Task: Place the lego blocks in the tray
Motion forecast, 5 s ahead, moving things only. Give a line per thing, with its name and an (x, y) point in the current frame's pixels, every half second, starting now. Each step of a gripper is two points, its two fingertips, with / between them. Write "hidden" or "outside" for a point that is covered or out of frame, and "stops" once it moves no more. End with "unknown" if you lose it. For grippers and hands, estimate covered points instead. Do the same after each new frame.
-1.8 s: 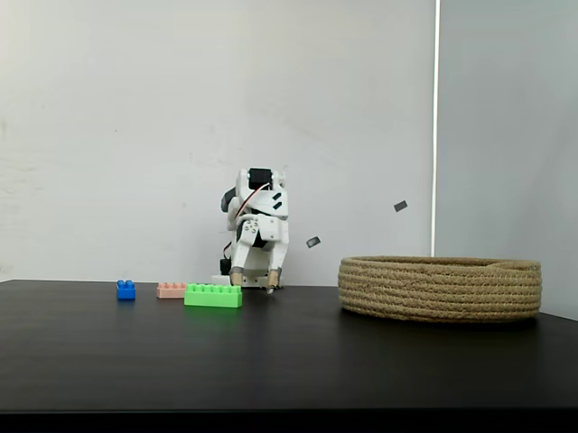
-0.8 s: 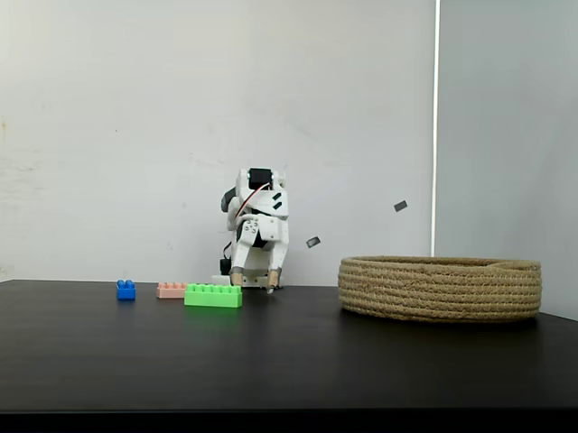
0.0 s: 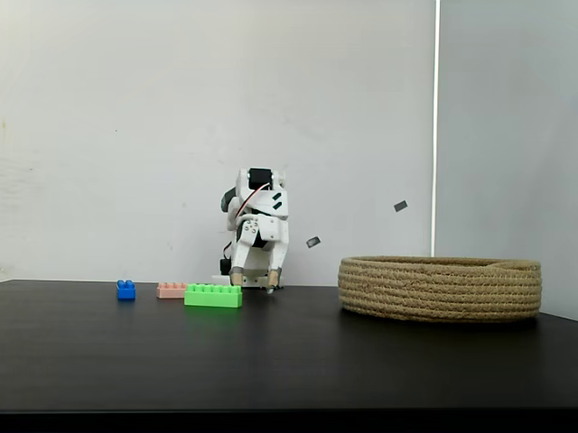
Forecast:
green lego block: (213, 296) (213, 296) (213, 296) (213, 296) (213, 296) (213, 296) (213, 296) (213, 296) (215, 295) (220, 252) (226, 181)
gripper: (264, 309)/(255, 319) (276, 297)/(248, 312) (281, 277)/(219, 306) (277, 267)/(227, 264) (264, 245)/(244, 245) (238, 271)/(207, 271) (225, 295)/(188, 295) (216, 310)/(178, 309) (212, 322)/(196, 321) (204, 309)/(189, 309) (218, 184)/(201, 185)

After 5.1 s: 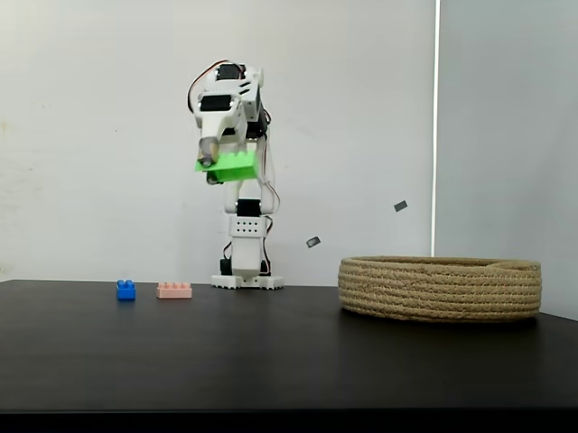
green lego block: (227, 167) (327, 205) (427, 244) (487, 267) hidden hidden hidden hidden hidden hidden hidden
pink lego block: (174, 290) (174, 290) (174, 290) (174, 290) (174, 290) (174, 290) (175, 290) (176, 290) (177, 290) (177, 290) (246, 262)
gripper: (244, 158)/(226, 160) (404, 175)/(387, 177) (433, 234)/(398, 242) (371, 188)/(331, 198) (216, 194)/(182, 197) (185, 265)/(155, 263) (185, 290)/(145, 286) (190, 302)/(147, 298) (190, 297)/(146, 293) (187, 312)/(174, 311) (193, 217)/(178, 216)

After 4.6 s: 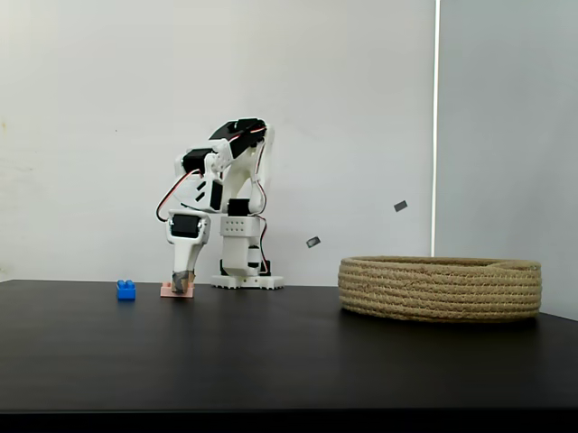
pink lego block: (177, 290) (264, 255) (350, 221) (402, 200) hidden hidden hidden hidden hidden hidden hidden
gripper: (187, 311)/(174, 310) (210, 169)/(195, 168) (391, 156)/(376, 157) (421, 240)/(402, 243) (422, 245)/(390, 251) (271, 169)/(257, 172) (172, 257)/(134, 255) (159, 273)/(110, 269) (144, 280)/(94, 278) (131, 303)/(106, 301) (130, 313)/(121, 313)

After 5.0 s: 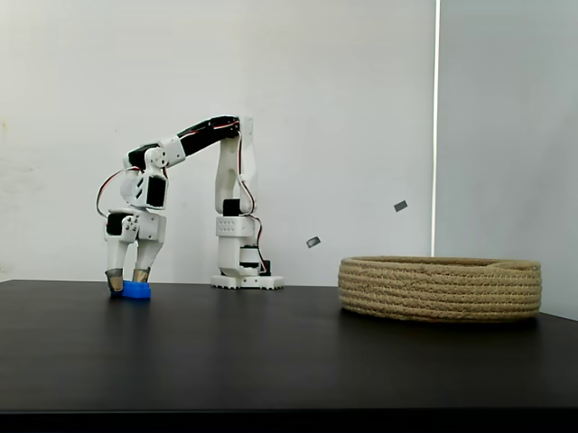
blue lego block: (133, 290) (201, 210) (268, 131) (396, 204) (433, 234) hidden hidden hidden hidden hidden hidden
gripper: (130, 313)/(121, 313) (125, 223)/(114, 224) (307, 122)/(290, 124) (425, 218)/(410, 223) (441, 254)/(410, 263) (413, 212)/(386, 221) (302, 113)/(302, 113) (278, 232)/(278, 232) (272, 273)/(272, 273) stops

